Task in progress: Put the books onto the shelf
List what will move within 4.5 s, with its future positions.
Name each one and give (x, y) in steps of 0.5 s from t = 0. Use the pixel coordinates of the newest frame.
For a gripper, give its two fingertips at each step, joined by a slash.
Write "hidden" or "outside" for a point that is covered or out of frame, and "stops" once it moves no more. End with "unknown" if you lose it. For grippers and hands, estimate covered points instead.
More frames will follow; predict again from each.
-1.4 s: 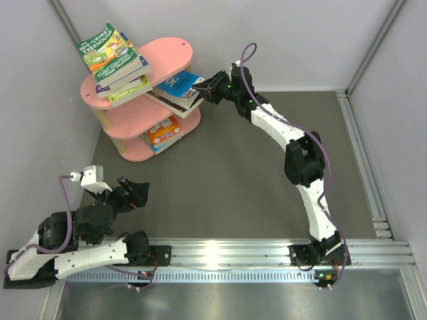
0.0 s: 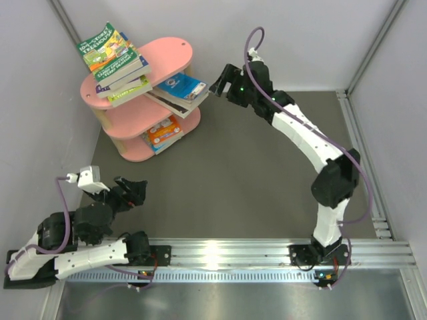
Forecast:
robot's left gripper: (124, 185)/(145, 180) (142, 178)/(170, 178) (151, 153)/(178, 154) (130, 162)/(154, 157) (130, 170)/(152, 163) (136, 172)/(157, 169) (137, 156)/(158, 153) stops
robot's right gripper: (210, 89)/(227, 96) (242, 124)/(260, 119) (259, 147)/(278, 138) (257, 168)/(275, 161) (260, 177)/(277, 168) (257, 174)/(275, 167) (260, 174)/(282, 169) (282, 160)/(306, 159) (298, 156)/(321, 157) (297, 149)/(320, 149)

